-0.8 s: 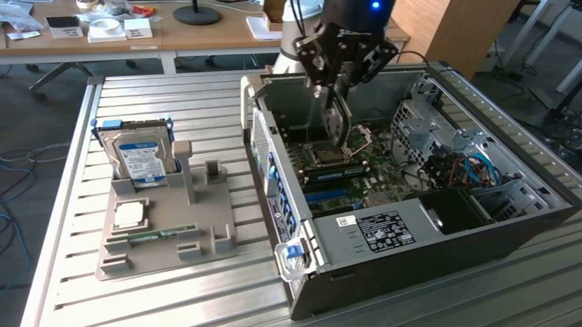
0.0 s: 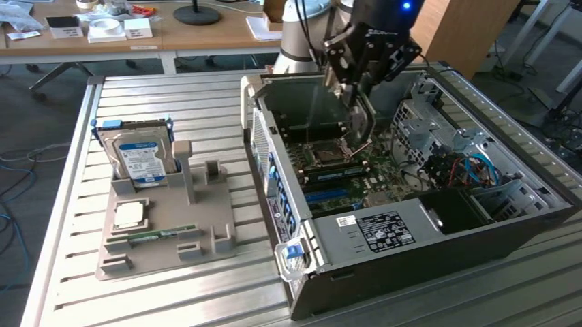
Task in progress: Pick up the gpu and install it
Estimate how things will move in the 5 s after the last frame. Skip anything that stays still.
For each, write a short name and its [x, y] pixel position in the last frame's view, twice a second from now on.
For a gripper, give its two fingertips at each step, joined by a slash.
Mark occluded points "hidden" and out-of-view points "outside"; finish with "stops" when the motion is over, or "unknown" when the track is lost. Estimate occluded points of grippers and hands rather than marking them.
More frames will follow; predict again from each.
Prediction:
graphics card with black fan: [354, 106] [360, 105] [367, 103] [375, 102] [385, 101] [394, 99] [402, 98] [404, 98] [406, 97] stops
gripper: [359, 101]/[349, 102] [373, 100]/[362, 100] [375, 99]/[365, 100] [379, 99]/[369, 99] [391, 98]/[382, 98] [403, 96]/[394, 97] [408, 96]/[399, 96] [410, 96]/[401, 96] [413, 95]/[403, 96] stops

